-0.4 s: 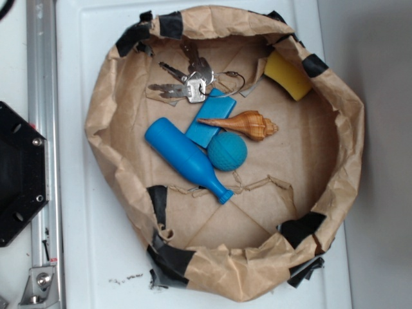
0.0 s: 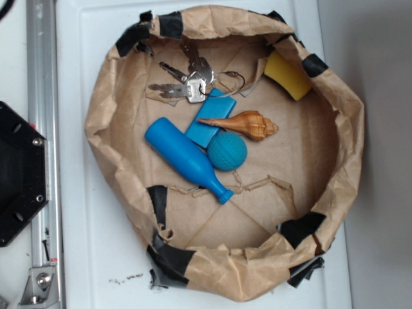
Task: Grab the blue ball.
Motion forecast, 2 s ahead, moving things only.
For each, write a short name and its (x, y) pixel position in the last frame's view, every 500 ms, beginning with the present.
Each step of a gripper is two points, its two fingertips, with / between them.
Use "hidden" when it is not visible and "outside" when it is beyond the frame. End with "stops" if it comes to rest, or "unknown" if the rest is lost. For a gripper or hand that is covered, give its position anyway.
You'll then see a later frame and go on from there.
black robot gripper: outside outside (197, 92)/(212, 180) (233, 91)/(244, 180) (238, 91)/(242, 179)

